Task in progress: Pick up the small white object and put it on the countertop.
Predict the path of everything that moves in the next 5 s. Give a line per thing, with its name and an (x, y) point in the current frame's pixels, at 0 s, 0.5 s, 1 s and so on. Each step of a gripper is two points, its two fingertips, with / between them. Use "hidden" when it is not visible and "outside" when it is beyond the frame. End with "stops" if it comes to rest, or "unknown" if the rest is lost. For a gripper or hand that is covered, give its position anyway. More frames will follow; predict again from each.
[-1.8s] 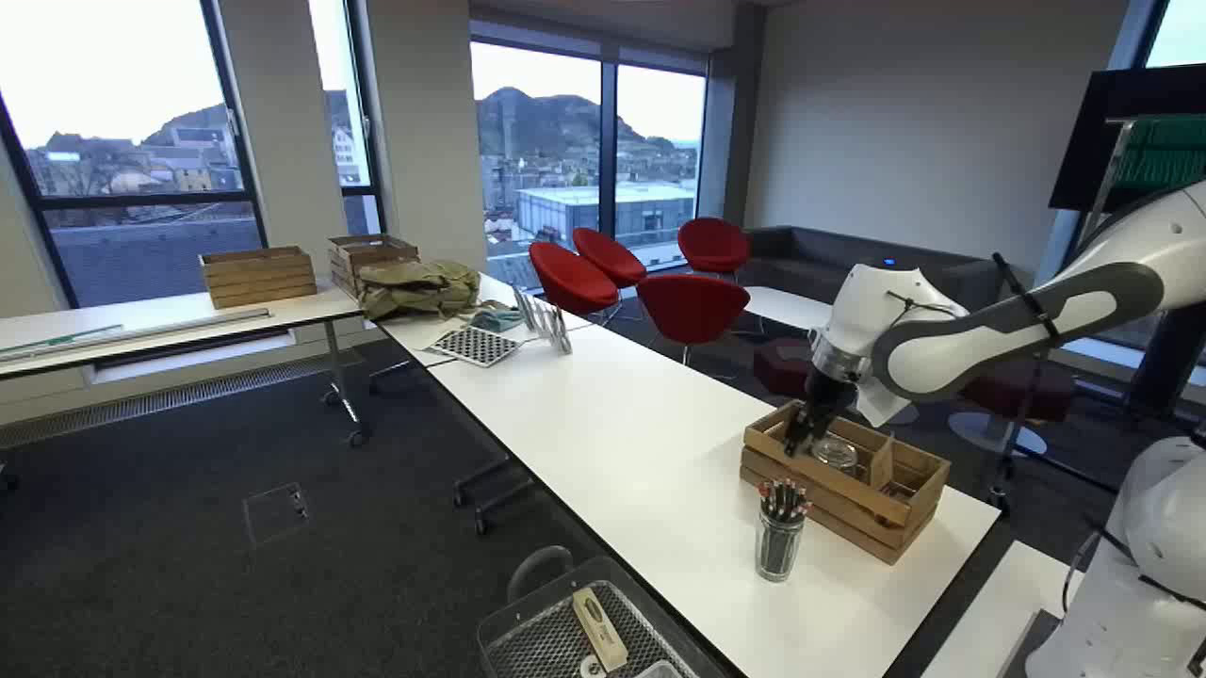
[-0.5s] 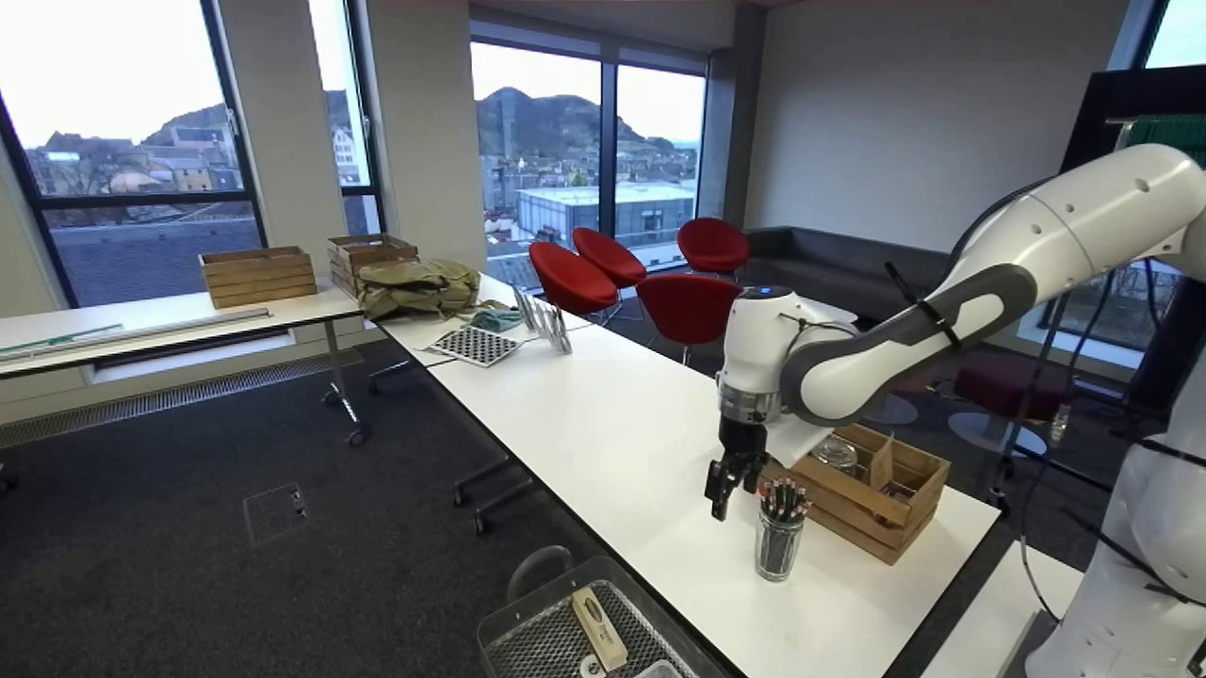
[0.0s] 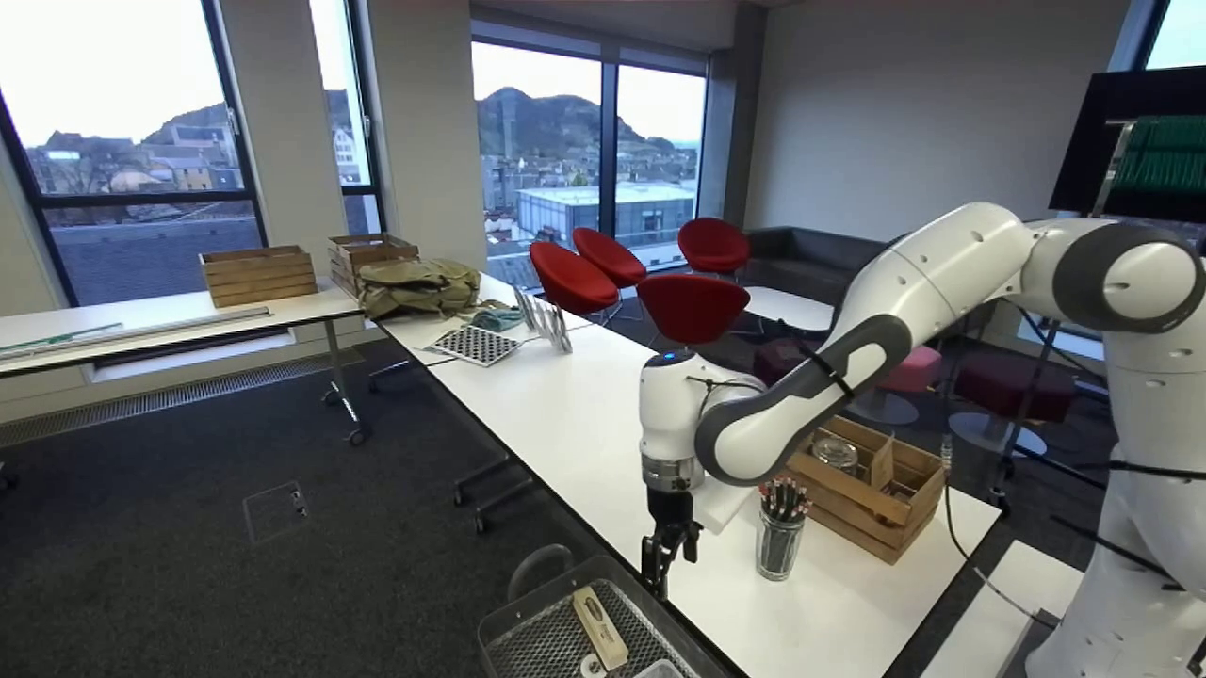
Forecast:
gripper: (689, 558)/(661, 591) (672, 582)/(639, 615) (672, 586)/(639, 620) (646, 608)/(616, 646) (642, 651)/outside (645, 674)/outside (655, 676)/outside outside outside outside (666, 672)/outside

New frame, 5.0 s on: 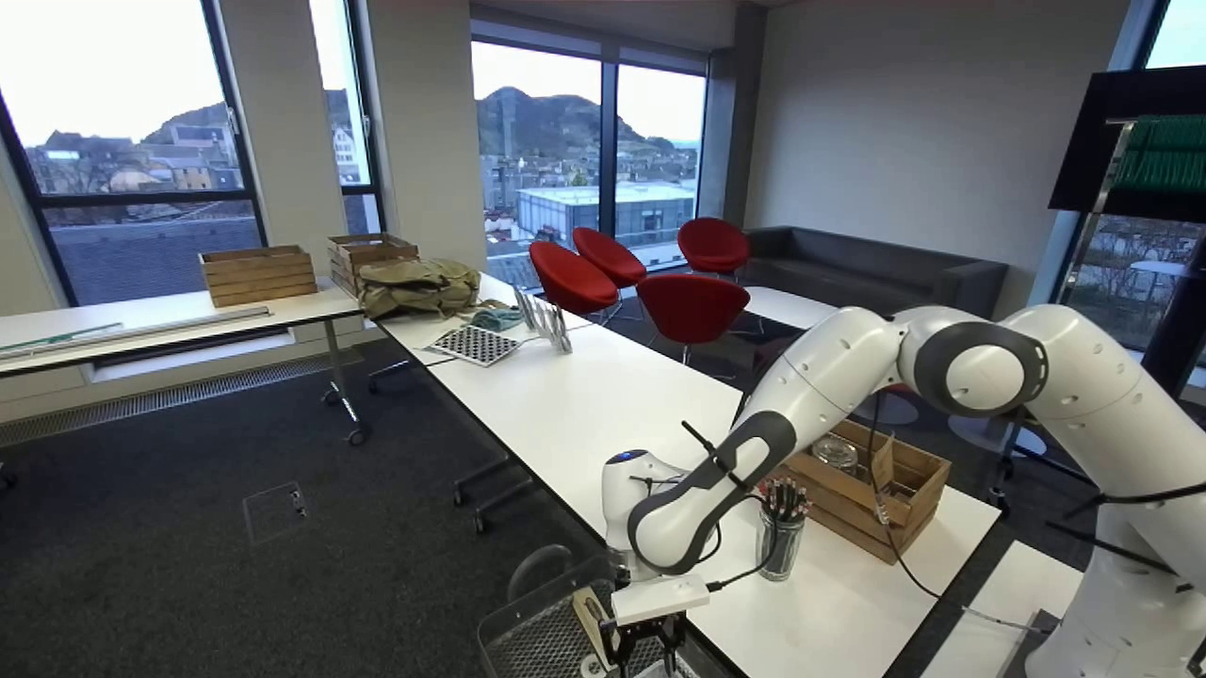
gripper: (666, 672)/outside (676, 668)/outside (677, 668)/outside (680, 673)/outside (679, 673)/outside (672, 671)/outside outside outside outside outside outside

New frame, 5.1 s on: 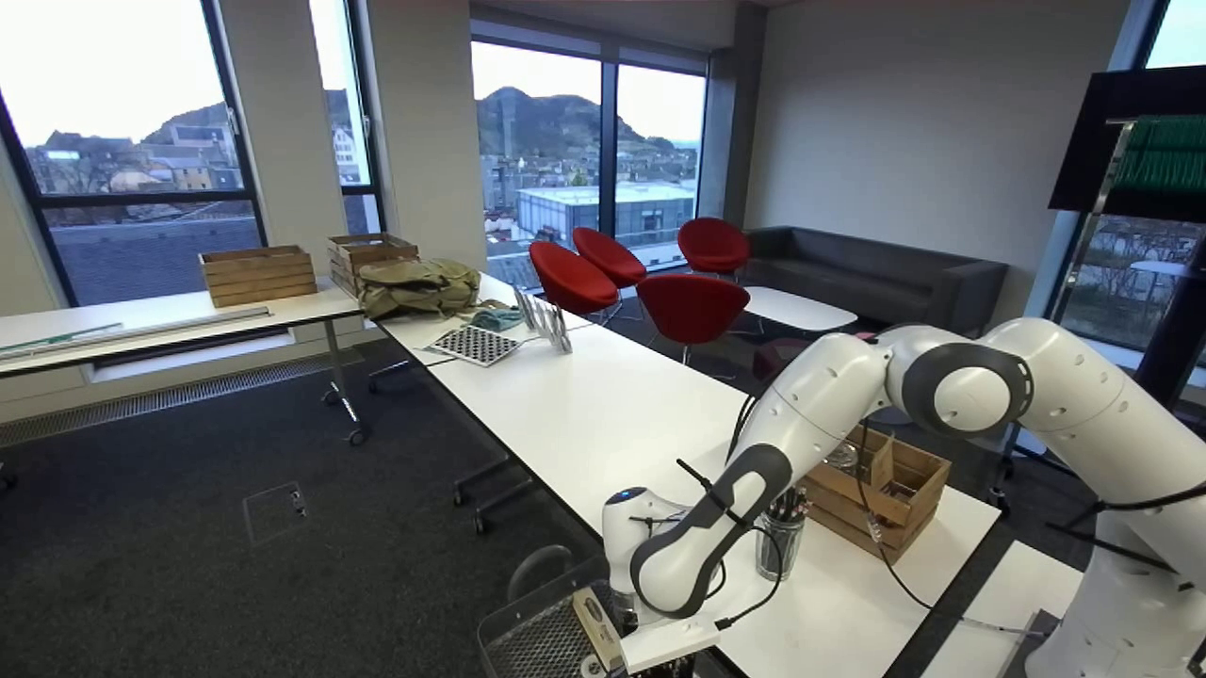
gripper: outside outside outside outside outside outside outside outside outside outside (662, 666)/(657, 668)

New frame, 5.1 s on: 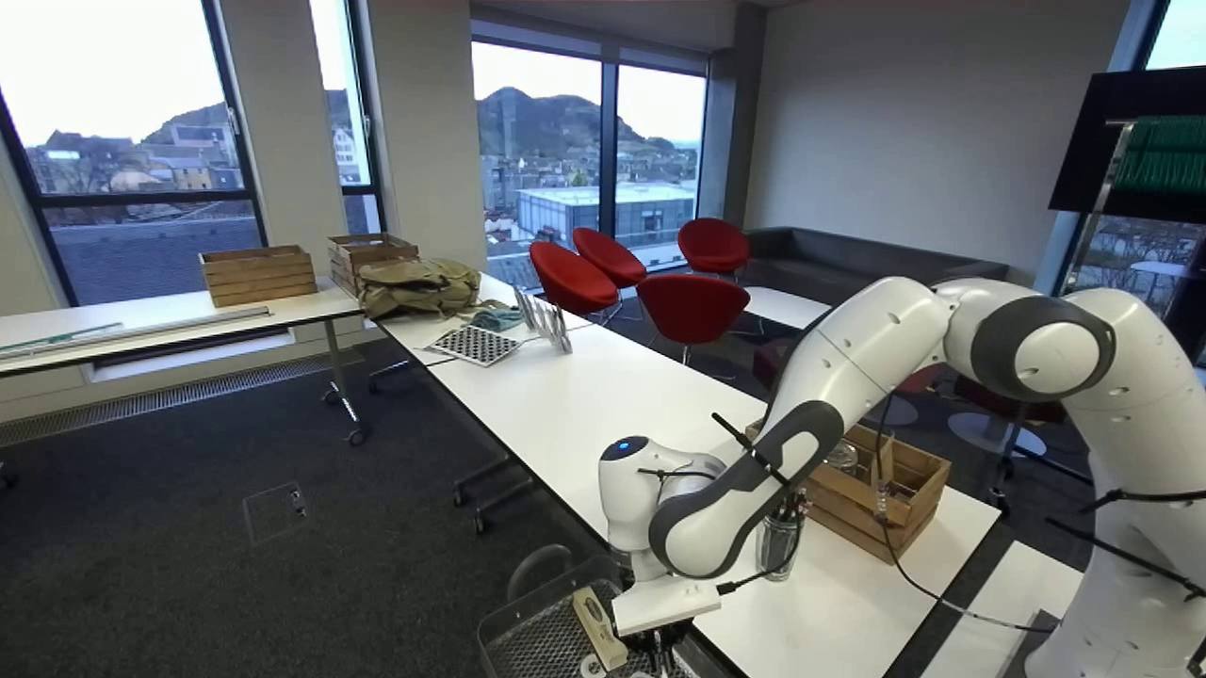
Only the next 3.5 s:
small white object: (661, 670) (687, 668) (710, 662) (725, 627) (745, 630) (760, 637) stops
gripper: (664, 665)/(658, 667) (689, 665)/(683, 666) (709, 653)/(704, 653) (724, 633)/(719, 631) (745, 635)/(740, 632) (771, 641)/(760, 635) (797, 653)/(756, 631) (853, 667)/(789, 653)

